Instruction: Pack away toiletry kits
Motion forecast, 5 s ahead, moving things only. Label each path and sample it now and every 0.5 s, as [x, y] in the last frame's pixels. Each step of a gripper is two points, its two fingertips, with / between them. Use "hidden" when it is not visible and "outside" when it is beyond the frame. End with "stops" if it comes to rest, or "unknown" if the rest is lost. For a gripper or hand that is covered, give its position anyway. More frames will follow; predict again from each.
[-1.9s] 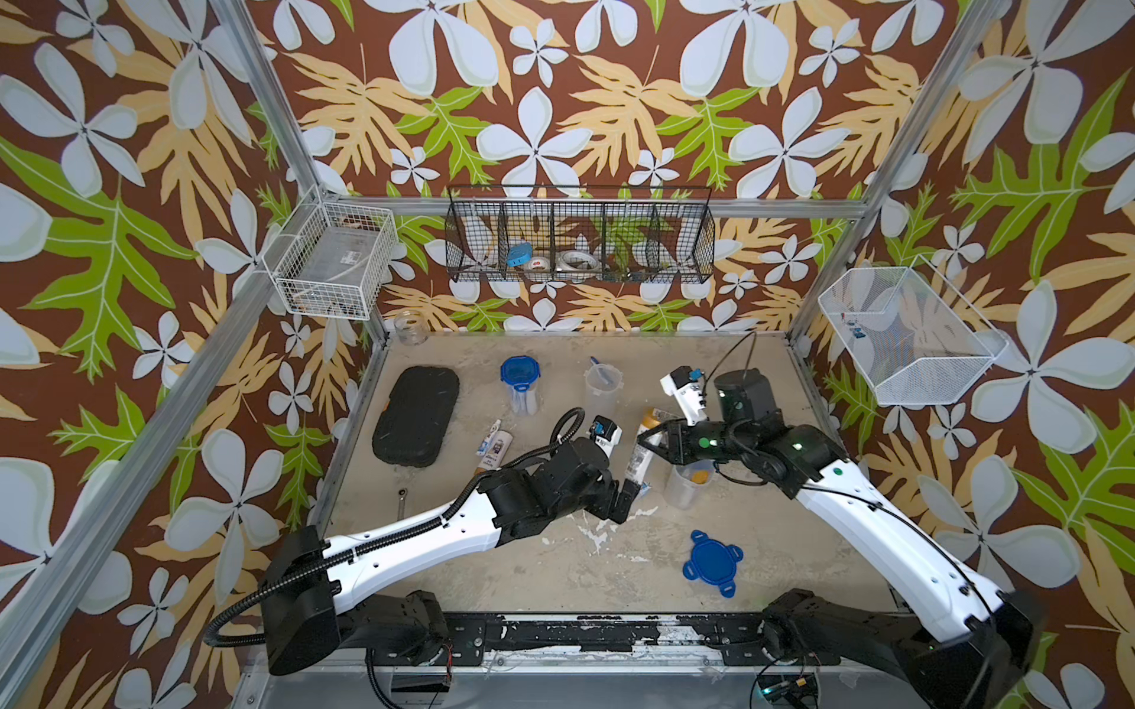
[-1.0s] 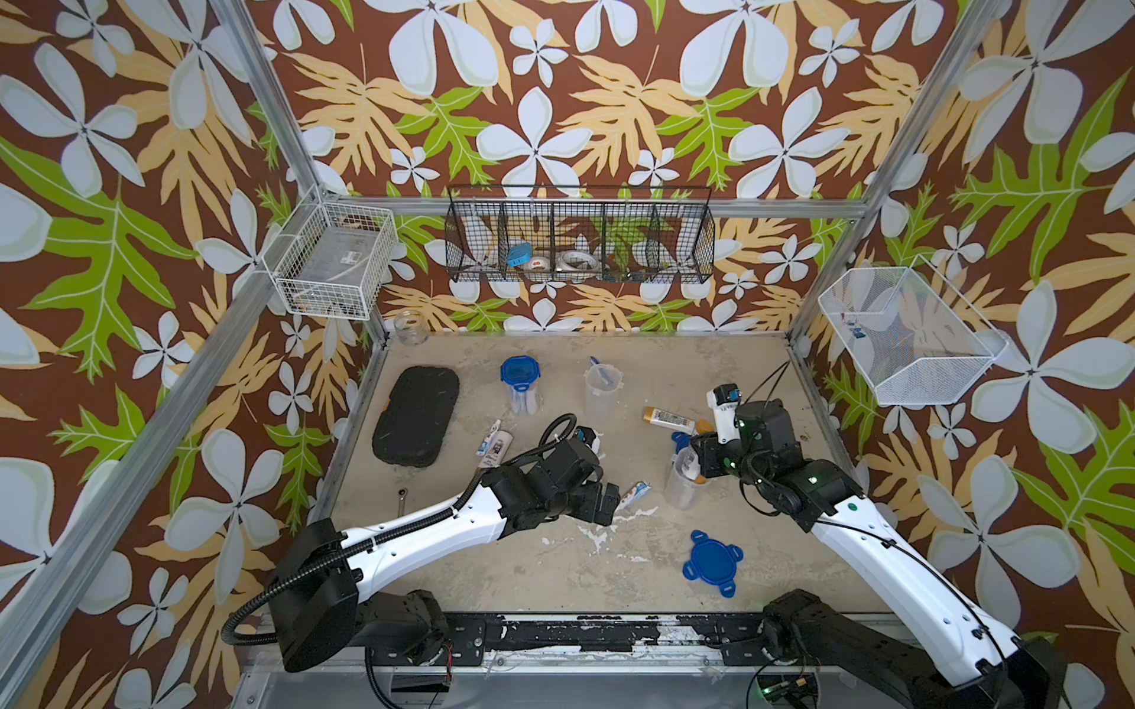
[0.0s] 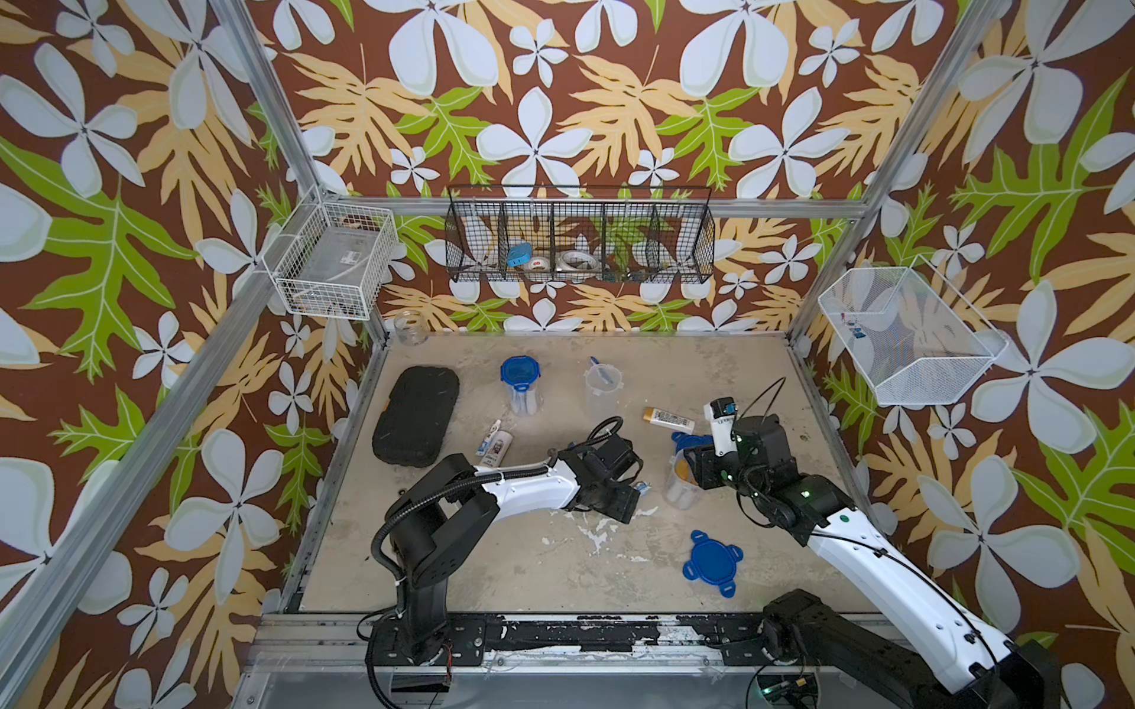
small toothpaste tube: [631, 496] hidden hidden [644, 473] [651, 477] [671, 468] [682, 466] stops
robot's left gripper: [604, 497]/[634, 509] [622, 501]/[634, 509] [618, 505]/[621, 507] [635, 490]/[637, 492] [635, 482]/[653, 493] [601, 485]/[634, 500] [574, 476]/[606, 483] [562, 487]/[593, 493] [560, 478]/[589, 483] [564, 474]/[586, 479] [572, 470]/[579, 471]
robot's right gripper: [685, 451]/[704, 449] [696, 454]/[719, 452] [674, 480]/[697, 479] [639, 478]/[657, 479] [649, 466]/[650, 466] [690, 437]/[693, 437] [692, 434]/[695, 434] [694, 437]/[697, 437] [691, 447]/[694, 446] [685, 438]/[707, 435] [694, 439]/[721, 436]

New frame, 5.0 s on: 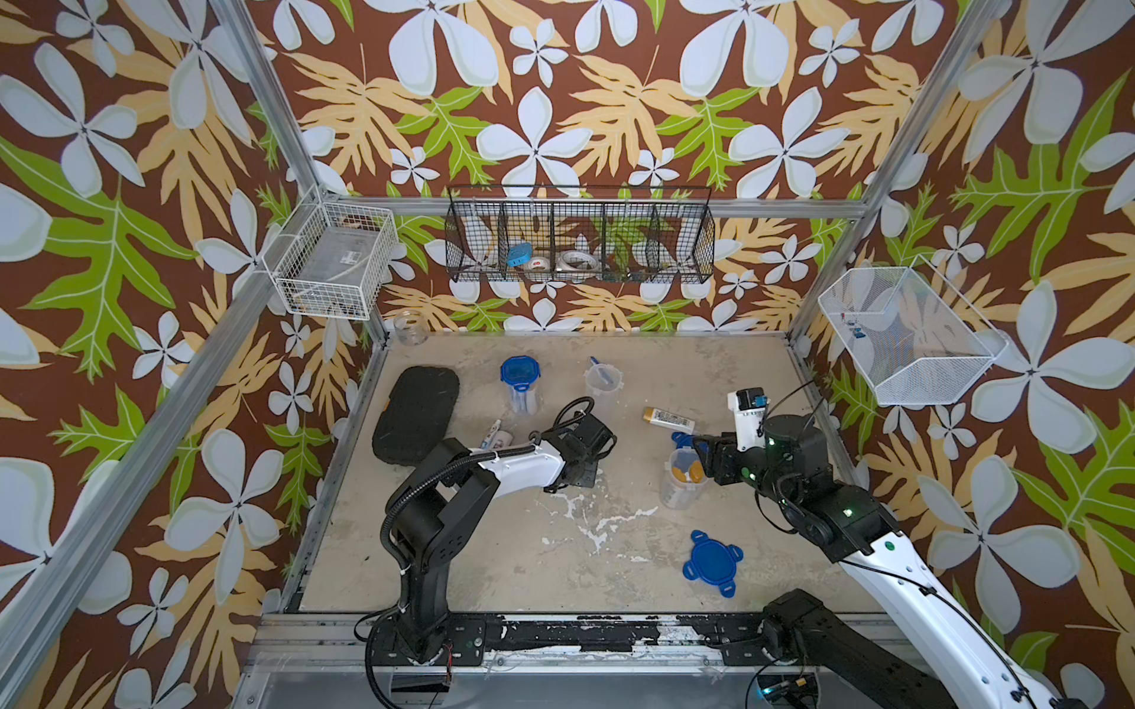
blue toothbrush: hidden hidden [637, 473] [641, 474] [675, 466] [684, 464] stops
robot's left gripper: [572, 470]/[579, 471] [588, 473]/[597, 476] [617, 483]/[626, 488] [633, 485]/[642, 491] [604, 481]/[644, 503] [592, 481]/[632, 500] [581, 476]/[622, 491] [579, 473]/[620, 487] [580, 477]/[621, 491] [587, 479]/[627, 496] [597, 476]/[635, 496]
robot's right gripper: [694, 439]/[721, 436] [664, 461]/[698, 457] [631, 462]/[655, 461] [633, 464]/[637, 464] [676, 440]/[683, 439] [690, 428]/[698, 427] [685, 443]/[692, 442] [685, 442]/[699, 440] [695, 449]/[743, 450] [713, 532]/[760, 551] [699, 552]/[742, 578]

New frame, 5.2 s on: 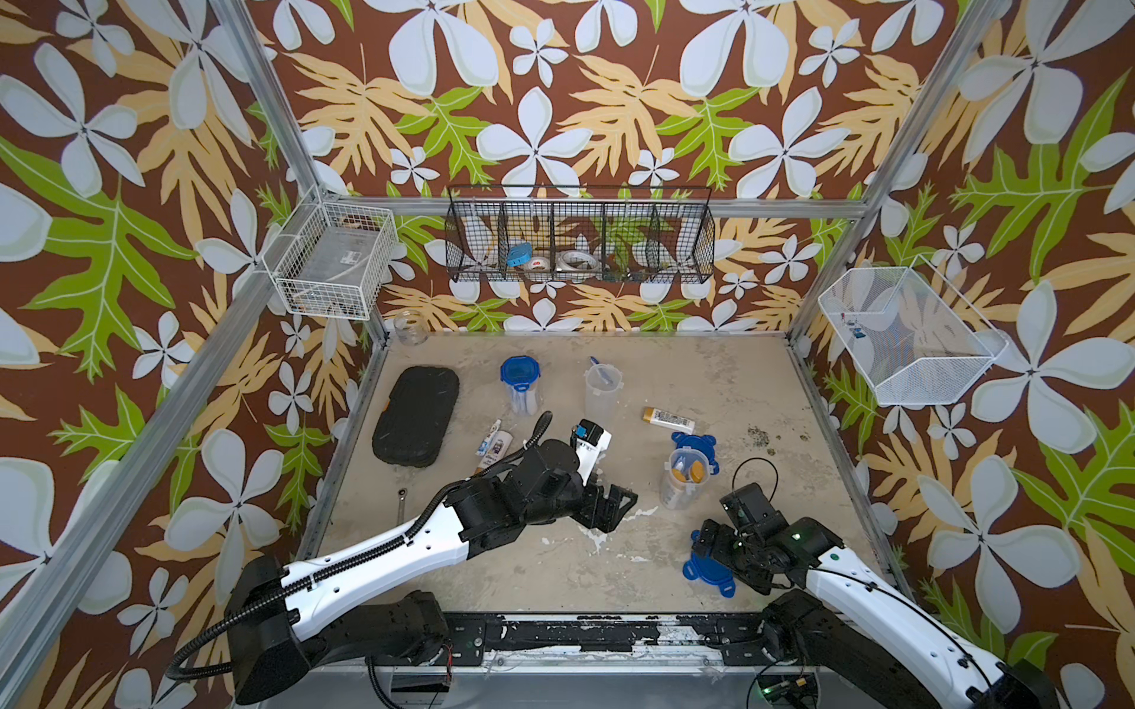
blue clip-on lid: [713, 562] [713, 562] [715, 564] [716, 557] [731, 518] [714, 467] [689, 445] [684, 452] [684, 463] stops
robot's right gripper: [695, 548]/[738, 574] [693, 550]/[739, 571] [696, 556]/[737, 571] [697, 544]/[737, 564] [719, 507]/[761, 530] [696, 447]/[745, 446] [670, 440]/[711, 426] [666, 462]/[700, 438] [671, 472]/[702, 446] stops

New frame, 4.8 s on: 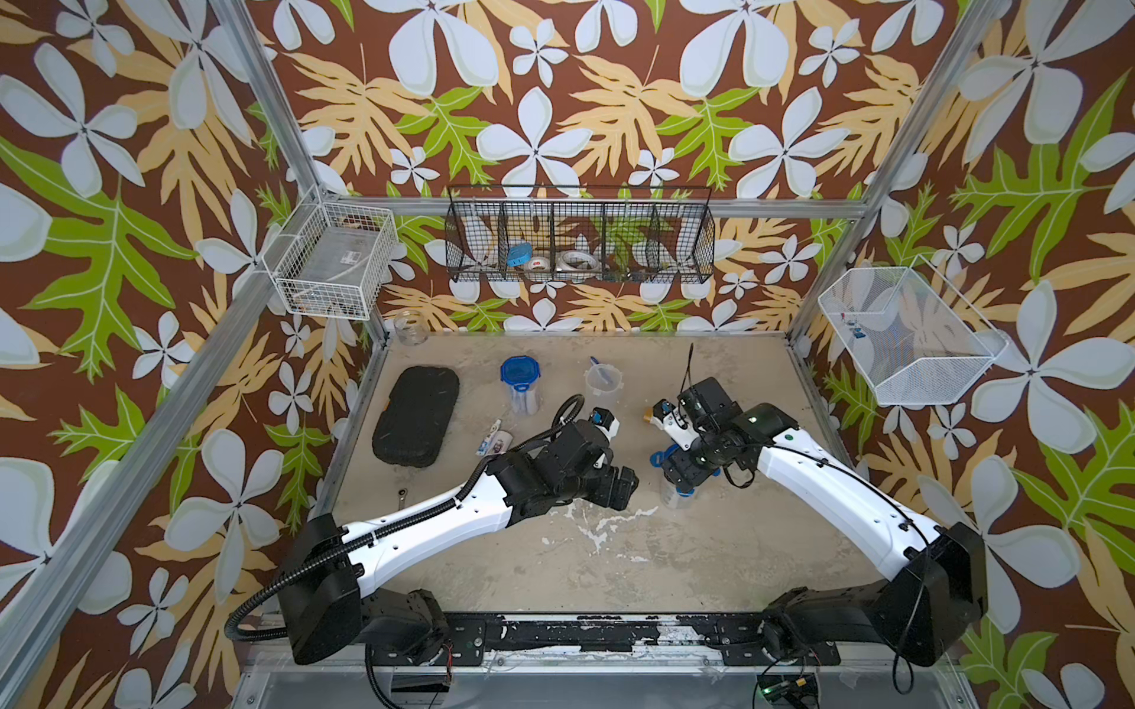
robot's left gripper: [596, 468]/[636, 482] [599, 465]/[639, 479] [606, 453]/[649, 467] [623, 440]/[666, 450] [639, 444]/[671, 452] [640, 453]/[669, 461] [641, 458]/[669, 466] [649, 445]/[675, 451] [657, 460]/[678, 465] [662, 460]/[679, 463] [666, 457]/[681, 461]
robot's right gripper: [670, 477]/[699, 451] [674, 479]/[708, 449] [673, 473]/[709, 444] [696, 450]/[739, 437] [701, 469]/[735, 470] [697, 473]/[726, 477] [702, 466]/[728, 469] [711, 460]/[738, 463] [706, 466]/[730, 467] [703, 467]/[725, 469] [698, 465]/[718, 467]

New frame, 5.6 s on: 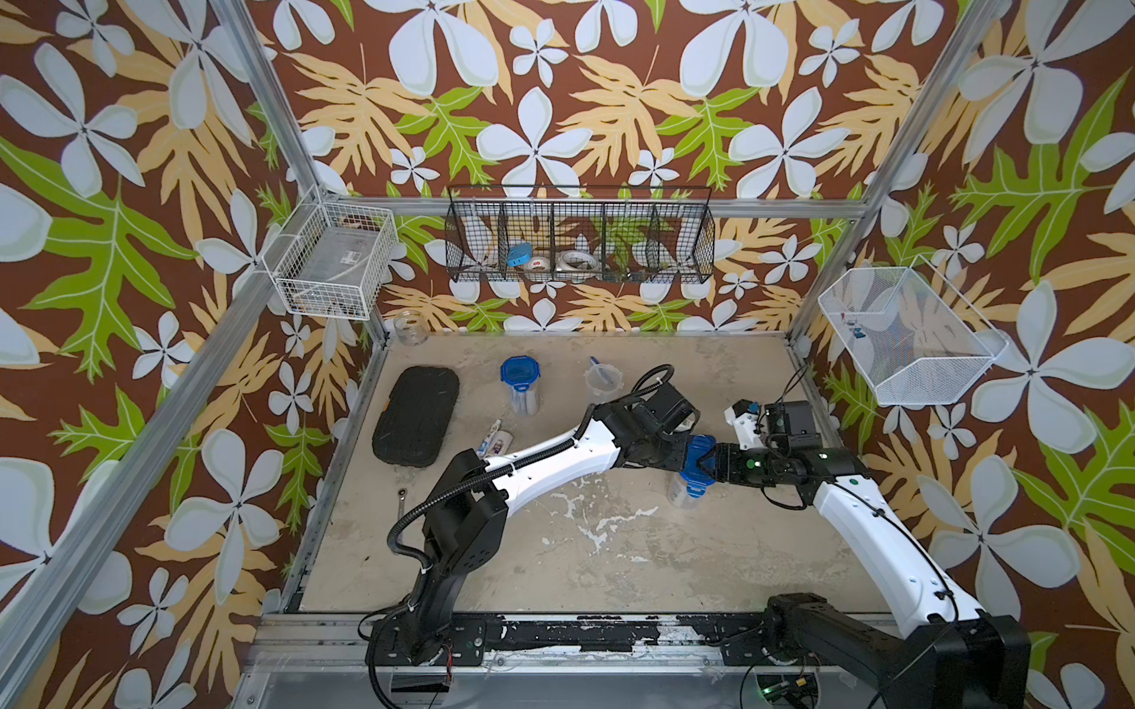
robot's left gripper: [667, 462]/[683, 465] [678, 472]/[694, 474] [686, 482]/[702, 484] [671, 479]/[696, 483] [665, 470]/[691, 475] [660, 456]/[673, 459] [666, 476]/[679, 480] [662, 452]/[679, 456] [685, 441]/[704, 447] [680, 453]/[699, 461] [680, 456]/[699, 463]
robot's right gripper: [696, 464]/[715, 468] [697, 460]/[717, 464] [699, 458]/[719, 461] [697, 468]/[721, 471] [708, 454]/[740, 457] [712, 472]/[738, 477] [705, 468]/[730, 473] [705, 449]/[733, 451] [716, 474]/[739, 479] [711, 481]/[733, 487] [705, 476]/[725, 482]

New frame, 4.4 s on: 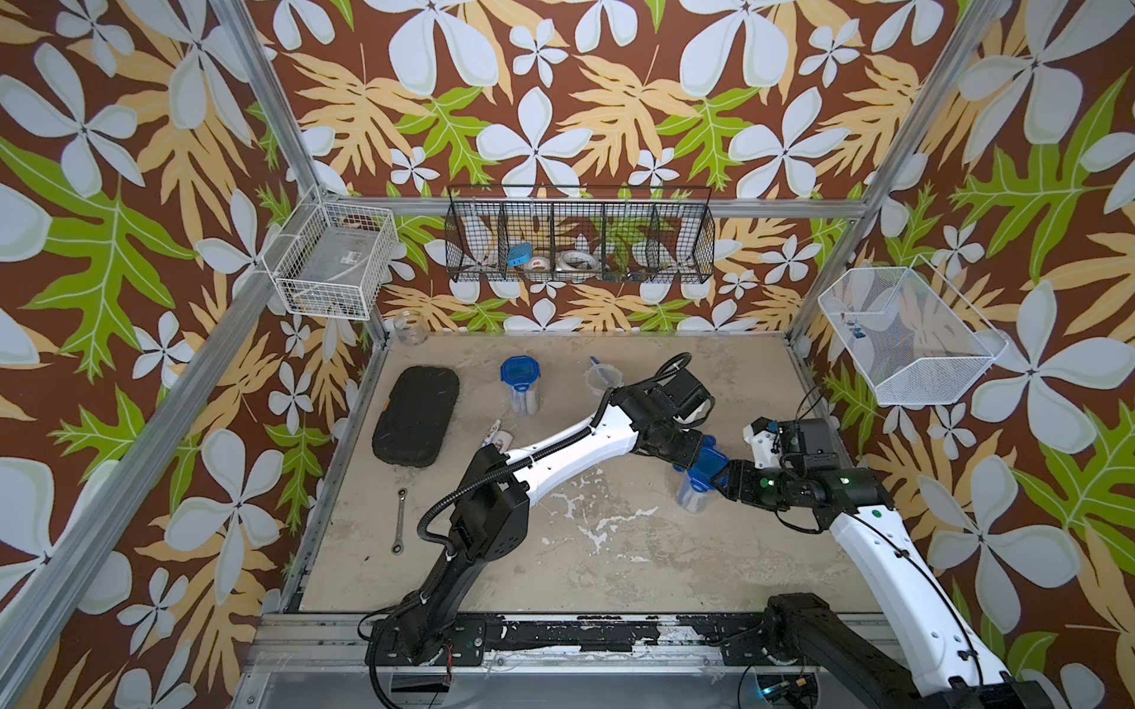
white bottle with orange cap: [699, 487] [699, 487] [699, 487] [697, 487] [692, 486] [692, 486] [692, 486] [692, 487] [692, 487] [671, 478] [620, 456]
blue clip-on lid: [708, 468] [706, 468] [706, 468] [704, 468] [701, 466] [701, 467] [701, 468] [702, 470] [702, 469] [680, 459] [624, 436]
clear plastic container: [699, 484] [699, 484] [699, 484] [697, 482] [692, 480] [692, 480] [692, 481] [693, 482] [693, 482] [672, 473] [620, 452]
robot's left gripper: [679, 452]/[699, 460] [680, 456]/[699, 463] [681, 459]/[701, 464] [688, 463]/[709, 467] [680, 447]/[715, 455] [670, 438]/[717, 457] [677, 453]/[722, 477] [688, 462]/[733, 489] [683, 459]/[727, 485] [684, 459]/[723, 481] [624, 439]/[665, 456]
robot's right gripper: [711, 481]/[733, 488] [706, 476]/[726, 482] [704, 476]/[723, 482] [702, 474]/[721, 481] [703, 471]/[723, 477] [707, 467]/[744, 477] [728, 469]/[774, 481] [752, 457]/[801, 475] [756, 453]/[806, 470] [756, 453]/[805, 470] [752, 446]/[797, 460]

